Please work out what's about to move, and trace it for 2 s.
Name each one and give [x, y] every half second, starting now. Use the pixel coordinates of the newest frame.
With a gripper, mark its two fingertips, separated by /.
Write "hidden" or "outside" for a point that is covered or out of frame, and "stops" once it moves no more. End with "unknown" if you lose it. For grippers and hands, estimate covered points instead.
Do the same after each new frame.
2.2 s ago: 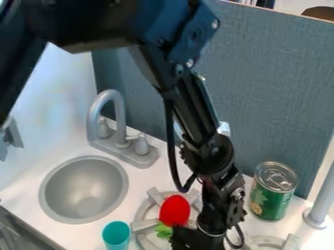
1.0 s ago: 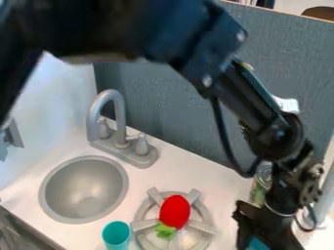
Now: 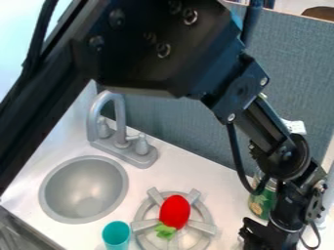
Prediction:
black robot gripper: outside outside outside [214, 231]/[250, 248] [159, 223]/[190, 248]

